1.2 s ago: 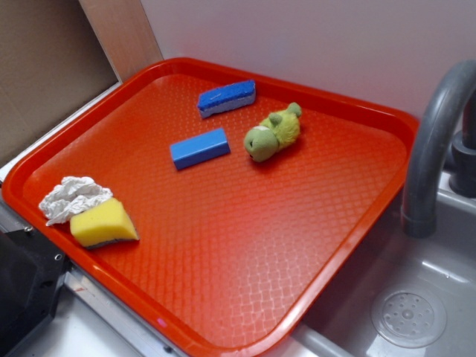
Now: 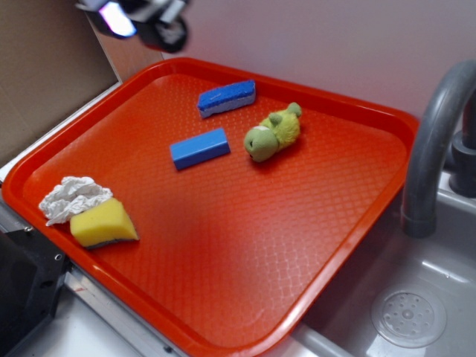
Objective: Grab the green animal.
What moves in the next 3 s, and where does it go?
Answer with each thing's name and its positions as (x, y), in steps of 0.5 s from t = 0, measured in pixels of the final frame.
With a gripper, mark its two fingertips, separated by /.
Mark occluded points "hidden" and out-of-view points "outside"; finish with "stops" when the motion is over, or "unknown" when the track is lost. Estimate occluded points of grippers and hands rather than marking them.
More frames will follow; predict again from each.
green plush turtle: (273, 134) (273, 134) (273, 134) (272, 133) (256, 117) (216, 80) (177, 43)
robot's right gripper: (134, 33)/(173, 43) (216, 62)/(261, 73) (244, 104)/(289, 126) (258, 126)/(299, 146) (263, 133)/(294, 150) (238, 117)/(263, 133) (179, 52)/(202, 66)

